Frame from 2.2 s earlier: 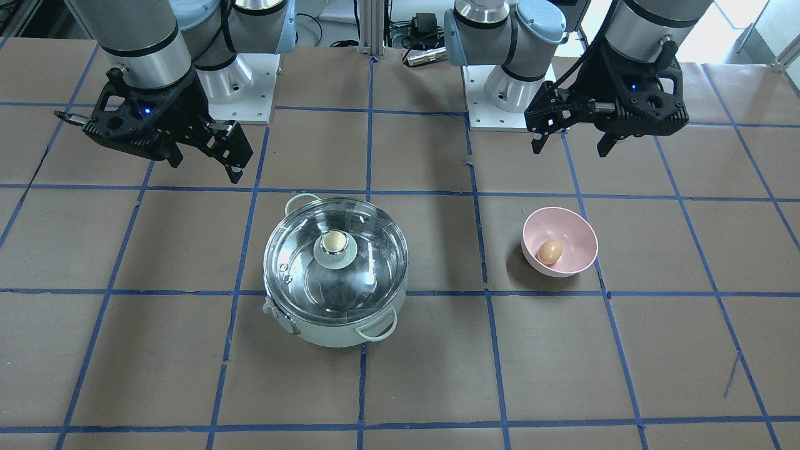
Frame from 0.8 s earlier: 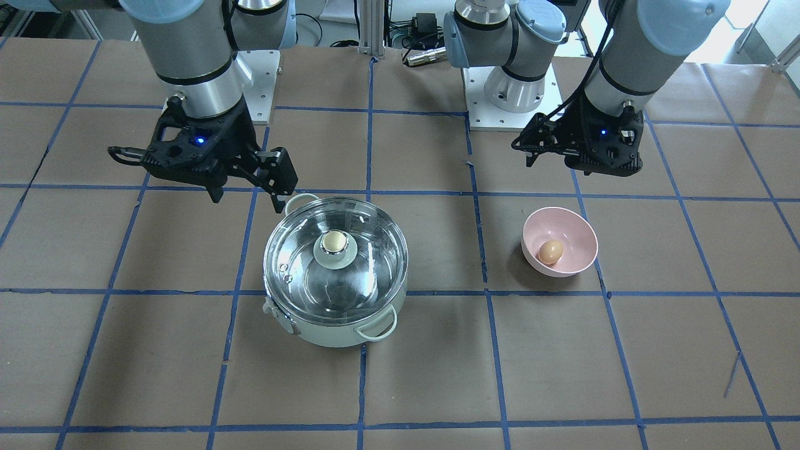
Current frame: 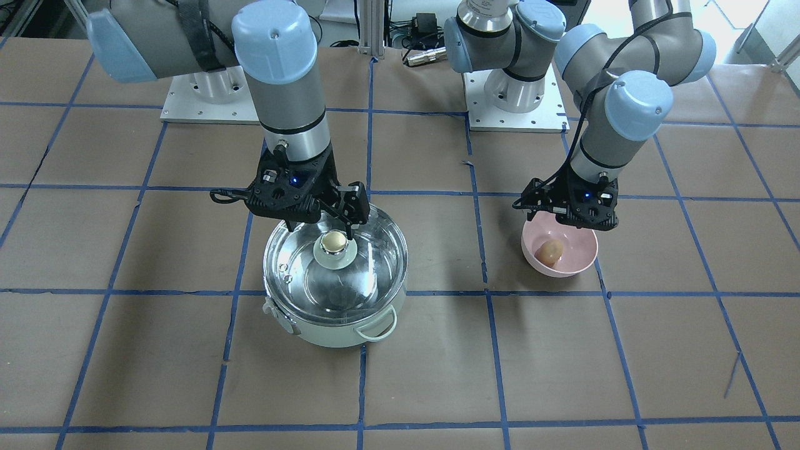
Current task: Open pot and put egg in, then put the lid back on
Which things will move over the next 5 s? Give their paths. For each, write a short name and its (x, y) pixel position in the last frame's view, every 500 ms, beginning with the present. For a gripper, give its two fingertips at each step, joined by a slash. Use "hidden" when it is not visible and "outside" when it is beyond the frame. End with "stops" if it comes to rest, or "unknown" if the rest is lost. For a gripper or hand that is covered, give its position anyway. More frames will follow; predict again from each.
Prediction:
glass pot lid with knob: (335, 257) (335, 257) (335, 257) (333, 257) (297, 258) (246, 259) (211, 259) (194, 257) (177, 254) (170, 253) (167, 253)
robot's left gripper: (580, 231)/(537, 224) (578, 232)/(539, 223) (569, 240)/(532, 227) (571, 251)/(534, 234) (574, 254)/(535, 235) (575, 253)/(537, 235) (572, 254)/(534, 236) (574, 257)/(535, 239) (570, 258)/(531, 241) (565, 259)/(526, 242) (557, 258)/(519, 243)
robot's right gripper: (354, 242)/(301, 237) (357, 251)/(307, 248) (351, 252)/(314, 250) (347, 253)/(318, 252) (338, 251)/(307, 250) (265, 253)/(232, 250) (215, 253)/(182, 249) (194, 249)/(161, 245) (180, 248)/(147, 244) (172, 249)/(138, 245) (169, 248)/(136, 244)

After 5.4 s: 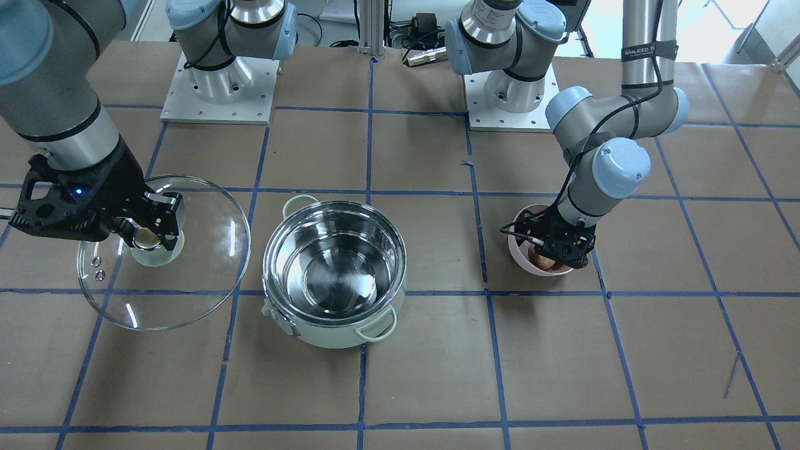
glass pot lid with knob: (164, 252) (164, 252) (165, 251) (165, 251) (166, 250) (166, 250) (166, 250) (166, 250) (166, 250) (207, 247) (263, 242)
brown egg: (544, 257) (539, 256) (535, 254) (532, 253) (539, 248) (505, 244) (438, 245) (370, 255) (302, 266) (310, 264) (312, 262)
robot's left gripper: (553, 258)/(519, 244) (546, 257)/(522, 248) (541, 257)/(522, 249) (538, 256)/(518, 249) (546, 252)/(525, 244) (530, 245)/(506, 239) (449, 244)/(422, 241) (401, 259)/(374, 256) (429, 251)/(375, 245) (544, 190)/(487, 189) (599, 118)/(537, 116)
robot's right gripper: (172, 247)/(139, 244) (173, 247)/(140, 243) (173, 246)/(140, 243) (173, 246)/(140, 243) (174, 245)/(141, 243) (174, 246)/(141, 243) (174, 246)/(141, 243) (174, 246)/(141, 243) (174, 246)/(141, 243) (199, 240)/(166, 238) (282, 233)/(250, 230)

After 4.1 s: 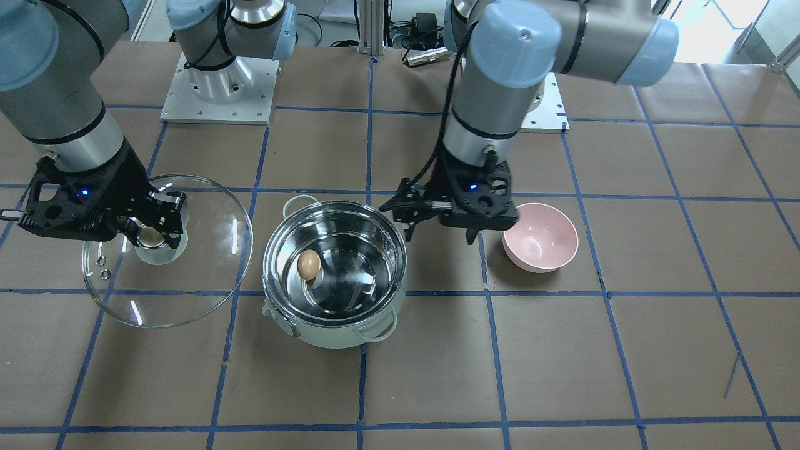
glass pot lid with knob: (168, 250) (223, 245) (279, 241) (323, 245) (342, 253) (341, 254) (339, 255) stops
robot's left gripper: (458, 243)/(402, 239) (570, 160)/(512, 159) (603, 124)/(540, 121) (602, 142)/(540, 139) (599, 135)/(537, 132) stops
robot's right gripper: (176, 245)/(143, 242) (218, 238)/(186, 235) (304, 232)/(273, 230) (351, 242)/(320, 240) (355, 246)/(326, 246) (352, 247)/(323, 248) (350, 248)/(321, 249) (349, 251)/(320, 252) (346, 252)/(318, 254) (351, 251)/(308, 253) (286, 256)/(228, 251)

